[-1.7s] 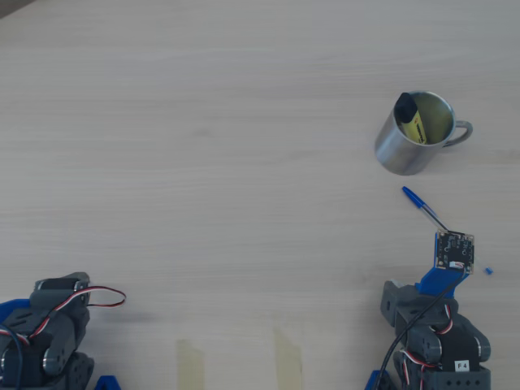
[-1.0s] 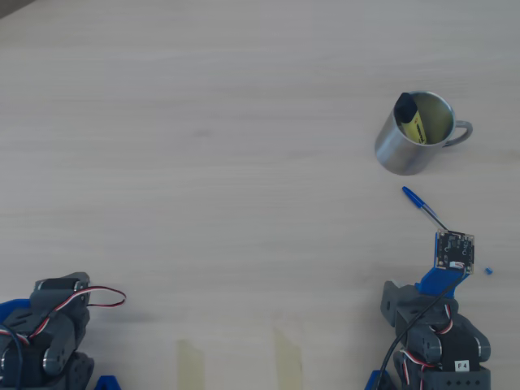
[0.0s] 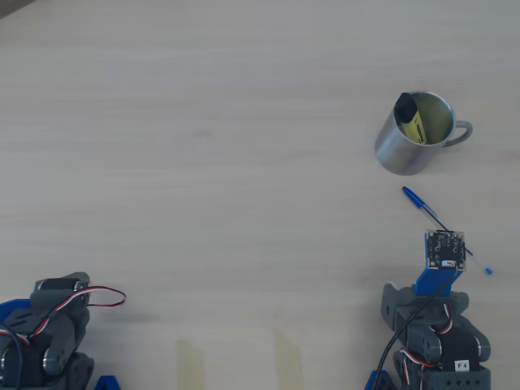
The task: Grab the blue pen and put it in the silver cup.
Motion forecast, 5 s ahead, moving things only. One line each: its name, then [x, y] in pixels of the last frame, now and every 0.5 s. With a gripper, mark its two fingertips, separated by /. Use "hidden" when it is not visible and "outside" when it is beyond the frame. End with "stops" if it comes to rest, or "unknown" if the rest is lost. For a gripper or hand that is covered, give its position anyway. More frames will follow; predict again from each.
gripper: [394, 284]/[432, 251] [405, 274]/[446, 239] [418, 257]/[450, 210] [430, 232]/[450, 180] [416, 226]/[429, 177] [419, 221]/[432, 174] [432, 225]/[449, 183] [424, 219]/[440, 178] [423, 219]/[439, 179] [421, 221]/[432, 195] [421, 220]/[425, 208]

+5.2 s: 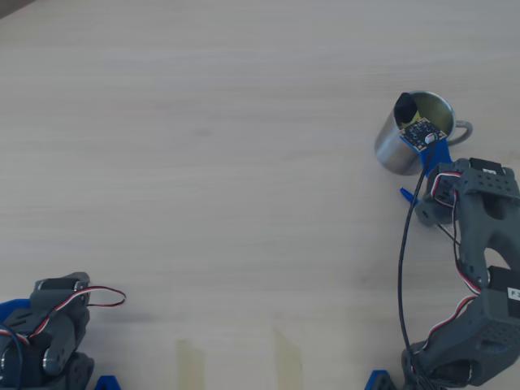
blue ballpoint pen: [444, 232] [441, 234] [441, 234] [443, 233] [445, 232] [444, 220] [435, 201] [420, 190] [409, 162] [388, 118] [406, 99]
gripper: [422, 219]/[424, 213] [422, 219]/[423, 217] [422, 220]/[423, 217] [423, 225]/[424, 223] [428, 215]/[429, 213] [426, 195]/[428, 192] [426, 170]/[427, 167] [408, 164]/[410, 160] [407, 146]/[410, 143] [393, 103]/[396, 101] [422, 90]/[426, 89]

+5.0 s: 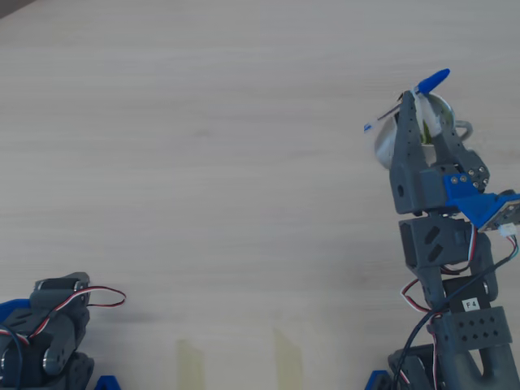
blue ballpoint pen: [406, 99] [444, 103] [481, 107] [467, 104] [461, 94] [446, 101] [433, 115] [427, 120] [424, 110] [431, 106] [431, 106]
gripper: [422, 90]/[426, 89] [466, 97]/[470, 96] [491, 98]/[495, 98] [477, 93]/[480, 92] [471, 79]/[474, 79] [452, 87]/[455, 86] [434, 109]/[437, 108] [425, 117]/[427, 116] [421, 119]/[438, 111] [418, 119]/[464, 98] [414, 133]/[460, 113]

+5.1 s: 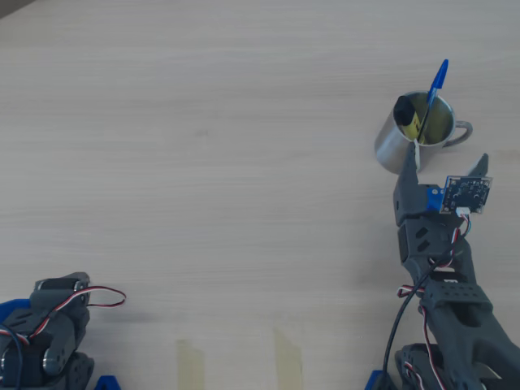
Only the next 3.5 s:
gripper: [418, 138]/[464, 119] [417, 168]/[463, 150] [400, 201]/[441, 176] [397, 237]/[435, 209] [392, 278]/[419, 255] [392, 284]/[394, 282] stops

